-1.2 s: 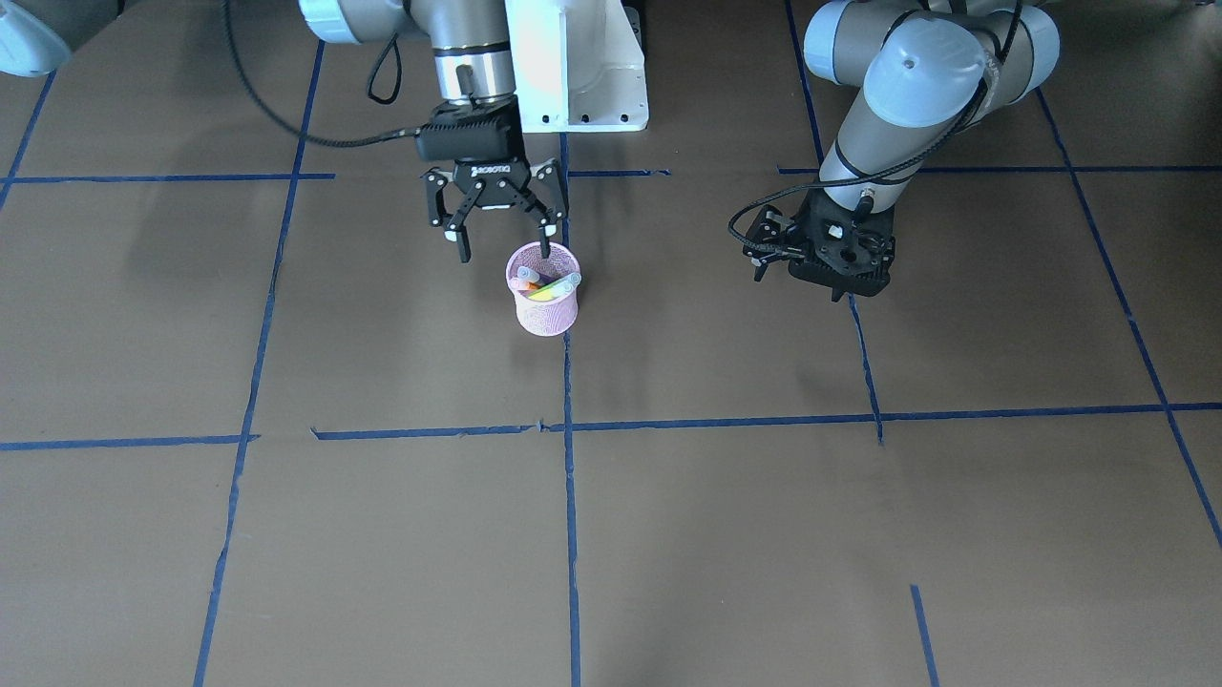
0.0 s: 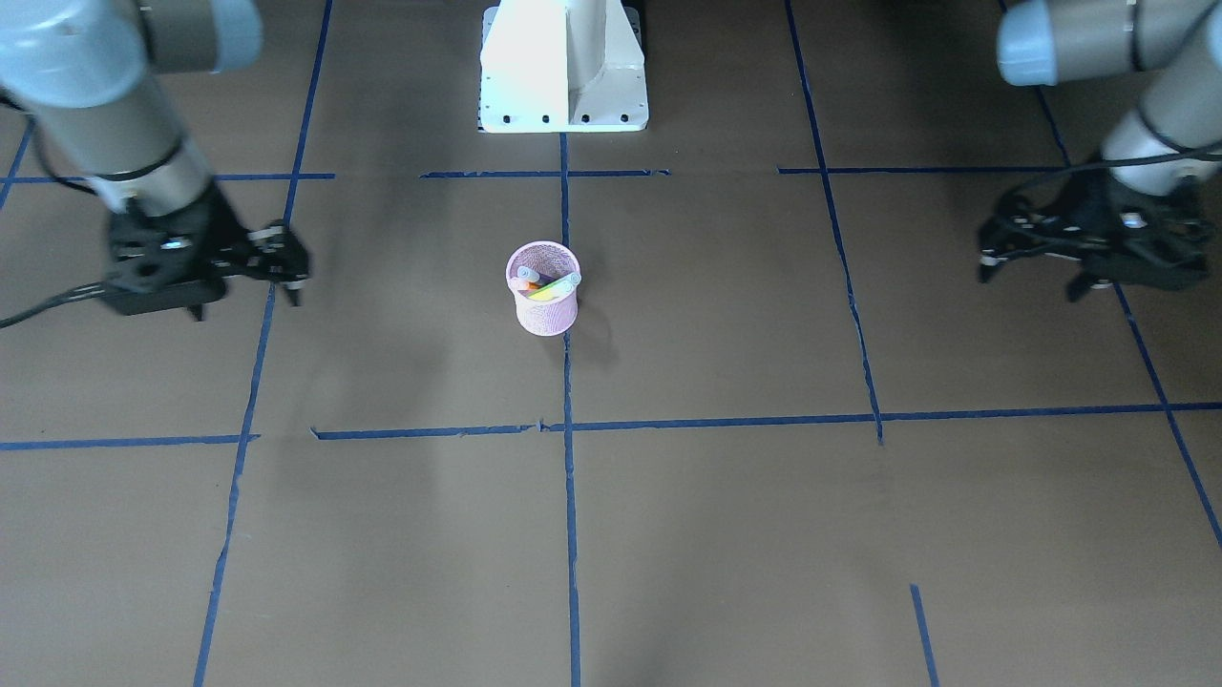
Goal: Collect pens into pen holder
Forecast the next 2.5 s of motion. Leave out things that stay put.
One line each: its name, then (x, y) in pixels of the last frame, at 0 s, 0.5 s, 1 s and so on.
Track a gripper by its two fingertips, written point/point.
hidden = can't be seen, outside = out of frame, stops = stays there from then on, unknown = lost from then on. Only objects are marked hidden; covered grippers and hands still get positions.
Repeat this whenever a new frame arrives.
robot's left gripper: (1080, 299)/(998, 280) outside/(1210, 268) outside outside stops
robot's right gripper: (288, 302)/(199, 317) (37, 294)/outside outside outside outside outside

